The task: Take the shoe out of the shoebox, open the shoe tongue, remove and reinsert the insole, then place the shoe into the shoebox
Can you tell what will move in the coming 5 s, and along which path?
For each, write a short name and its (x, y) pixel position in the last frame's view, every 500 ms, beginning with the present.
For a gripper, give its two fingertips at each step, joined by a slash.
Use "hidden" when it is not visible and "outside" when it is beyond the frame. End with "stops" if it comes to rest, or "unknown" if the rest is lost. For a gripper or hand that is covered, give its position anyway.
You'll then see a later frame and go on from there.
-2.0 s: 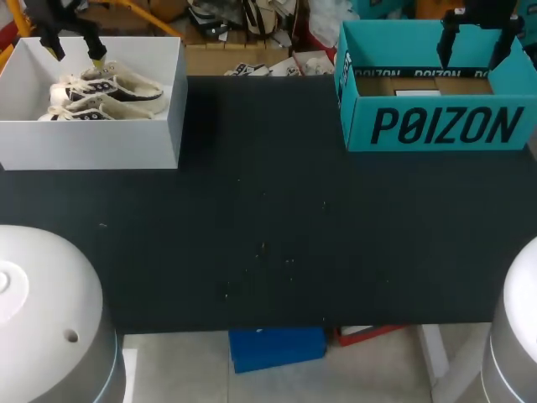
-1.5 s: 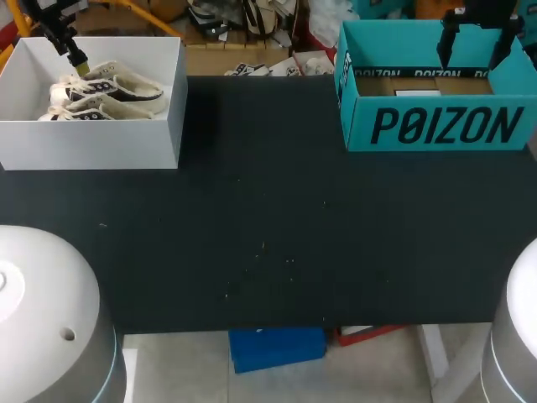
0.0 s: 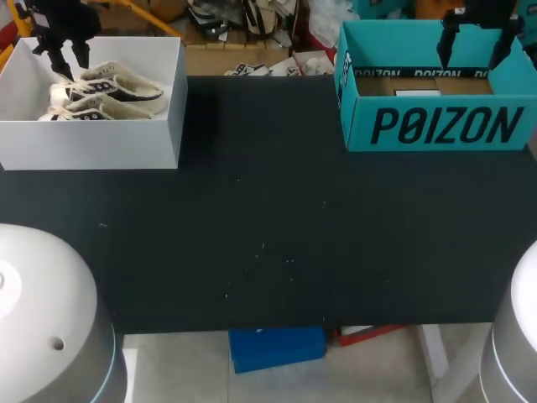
black and white canvas shoe: (96, 114) (96, 114) (96, 114) (96, 114) (96, 114) (96, 112) (93, 100) (104, 81) (134, 73) (166, 78) (201, 135)
robot's left gripper: (85, 70)/(73, 81) (92, 84)/(84, 93) (87, 92)/(82, 102) (99, 96)/(94, 106) (104, 107)/(100, 114) (103, 116)/(103, 117) (100, 97)/(99, 97) (97, 52)/(97, 53) (127, 18)/(127, 19) (181, 72)/(180, 72) (214, 127)/(214, 127)

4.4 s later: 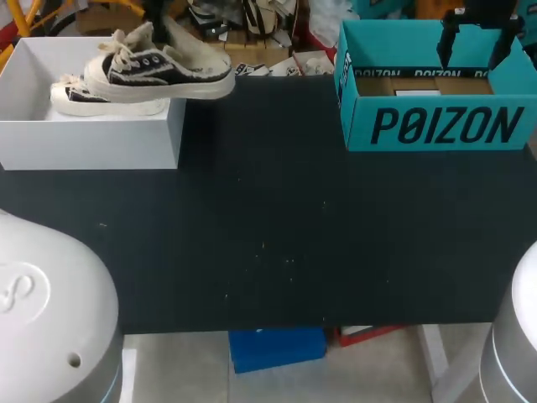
black and white canvas shoe: (159, 66) (196, 125) (224, 173) (235, 195) (241, 208) stops
robot's left gripper: (171, 59)/(171, 60) (207, 116)/(207, 117) (232, 161)/(232, 161) (244, 191)/(244, 191) (261, 181)/(258, 191) (243, 140)/(228, 166) (178, 138)/(158, 167) (165, 143)/(147, 177) stops
robot's right gripper: (445, 68)/(488, 68) (445, 68)/(488, 68) (445, 68)/(488, 68) (445, 68)/(488, 68) (445, 68)/(488, 68) (445, 68)/(488, 68) (445, 68)/(488, 68) (445, 68)/(488, 68) (429, 63)/(467, 52) (437, 75)/(465, 52) (387, 100)/(404, 72)

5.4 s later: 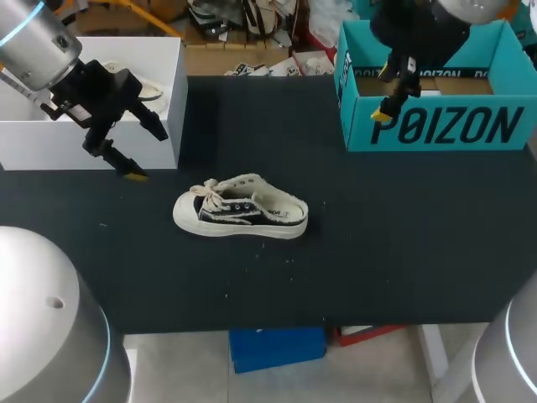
robot's right gripper: (376, 118)/(382, 84) (352, 139)/(354, 105) (310, 166)/(310, 129) (307, 169)/(307, 132) (306, 169)/(307, 131) (306, 183)/(306, 145) (308, 211)/(310, 174) (306, 220)/(310, 186) (301, 224)/(305, 191) (292, 225)/(295, 193) (283, 232)/(288, 200)

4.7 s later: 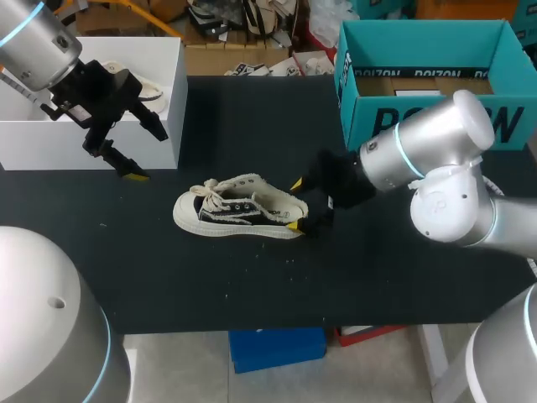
robot's left gripper: (164, 144)/(147, 178) (164, 144)/(147, 178) (164, 144)/(147, 178) (164, 150)/(150, 184) (166, 159)/(162, 188) (172, 159)/(178, 185) (175, 164)/(201, 178) (189, 176)/(225, 190) (208, 172)/(250, 183) (212, 173)/(254, 183) (217, 174)/(258, 187)
robot's right gripper: (287, 228)/(291, 196) (280, 233)/(285, 201) stops

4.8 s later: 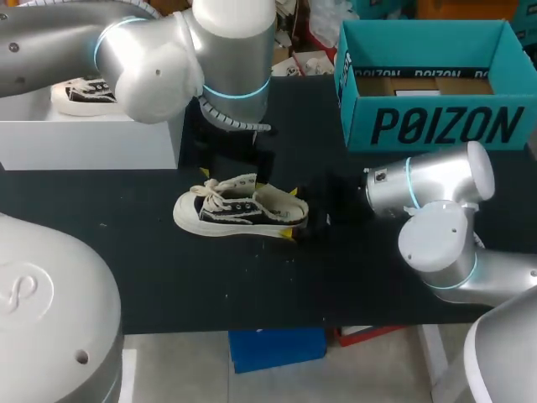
robot's left gripper: (212, 173)/(255, 185) (218, 179)/(258, 193) (218, 188)/(257, 205) (221, 192)/(258, 210) (235, 197)/(254, 207) (248, 195)/(249, 195) (247, 179)/(248, 180) (224, 177)/(225, 178) (206, 178)/(207, 178) (197, 179)/(198, 179) (191, 182)/(191, 182)

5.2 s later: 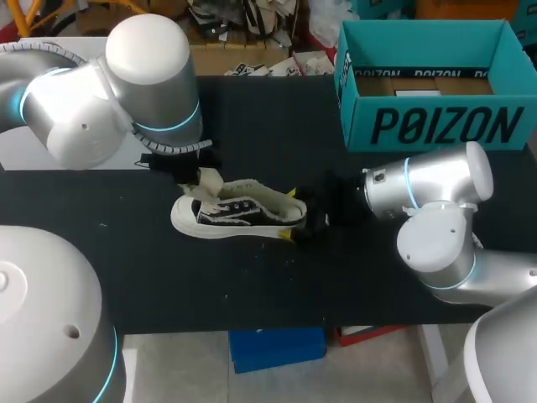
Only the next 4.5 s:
robot's left gripper: (188, 185)/(189, 185) (184, 188)/(189, 189) (194, 155)/(225, 169) (221, 154)/(231, 165) (230, 161)/(230, 161) (237, 179)/(237, 179) (244, 188)/(244, 188) (246, 195)/(246, 195) (248, 206)/(248, 206) (250, 218)/(250, 218)

